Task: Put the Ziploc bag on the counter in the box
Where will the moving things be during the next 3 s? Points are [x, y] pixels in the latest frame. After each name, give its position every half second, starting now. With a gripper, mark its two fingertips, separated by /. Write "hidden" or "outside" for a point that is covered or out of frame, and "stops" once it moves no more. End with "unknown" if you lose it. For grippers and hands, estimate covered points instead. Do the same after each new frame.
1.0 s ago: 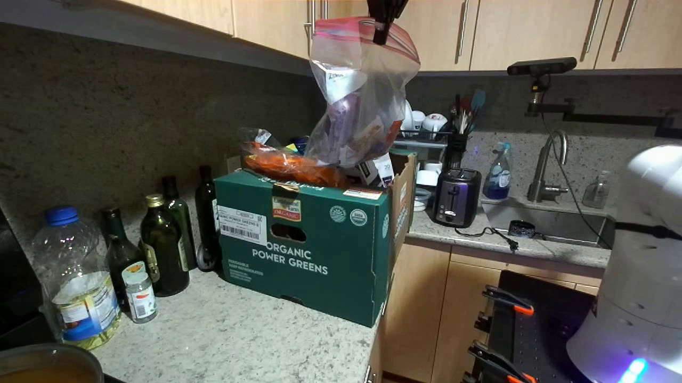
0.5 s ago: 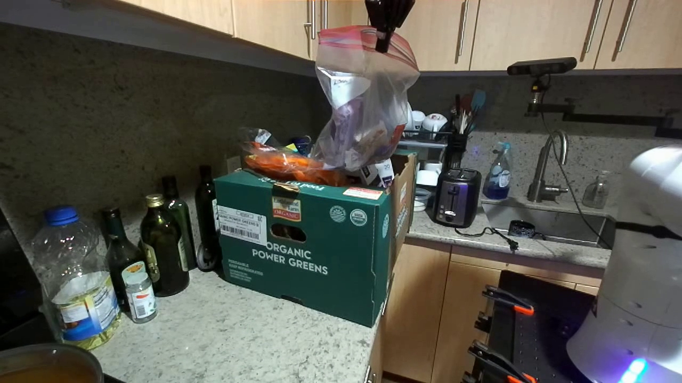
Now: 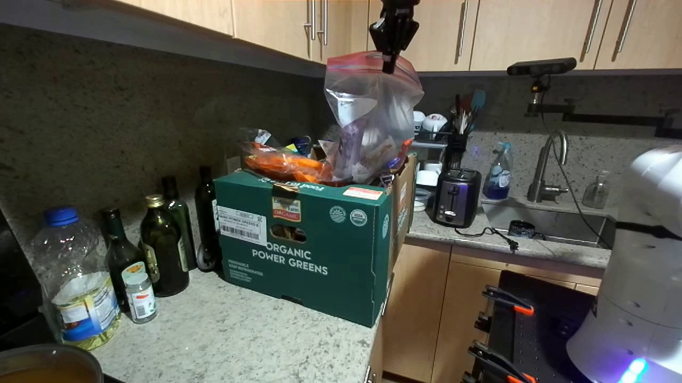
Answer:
clear Ziploc bag with pink seal: [371, 118] [369, 134] [362, 154] [361, 163] [364, 163] [368, 160] [370, 159]
gripper: [387, 73]/[387, 73] [383, 93]/[382, 93] [367, 126]/[367, 126] [368, 150]/[368, 150] [370, 158]/[369, 158] [367, 129]/[353, 133] [366, 109]/[342, 118]

